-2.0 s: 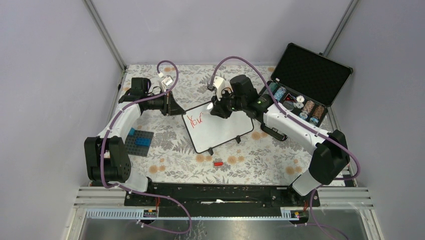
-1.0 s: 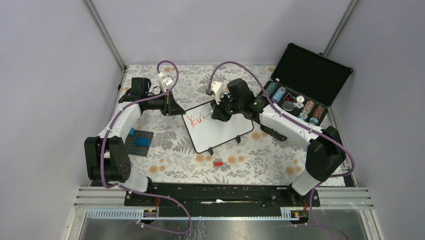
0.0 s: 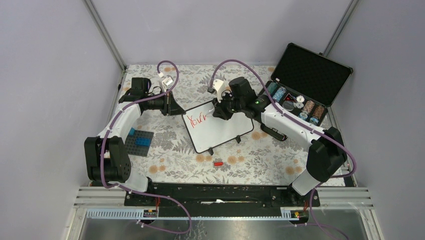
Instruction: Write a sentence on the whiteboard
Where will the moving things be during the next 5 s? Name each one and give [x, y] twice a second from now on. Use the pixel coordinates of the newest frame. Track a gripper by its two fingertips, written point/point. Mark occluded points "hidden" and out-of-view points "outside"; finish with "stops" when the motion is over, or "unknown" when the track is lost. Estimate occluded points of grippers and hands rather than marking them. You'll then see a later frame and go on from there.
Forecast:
white marker with red tip: [213, 112] [214, 112] [215, 112] [216, 111] [216, 110] [215, 111] [216, 113] [218, 116] [220, 114] [225, 109] [225, 109]
robot's right gripper: [214, 114]/[215, 113] [215, 114]/[216, 113] [216, 114]/[217, 112] [217, 112]/[218, 111] [217, 112]/[218, 111] [216, 112]/[217, 111] [216, 115]/[217, 114] [218, 118]/[218, 117] [221, 115]/[222, 114] [225, 109]/[226, 108] [224, 110]/[224, 109]

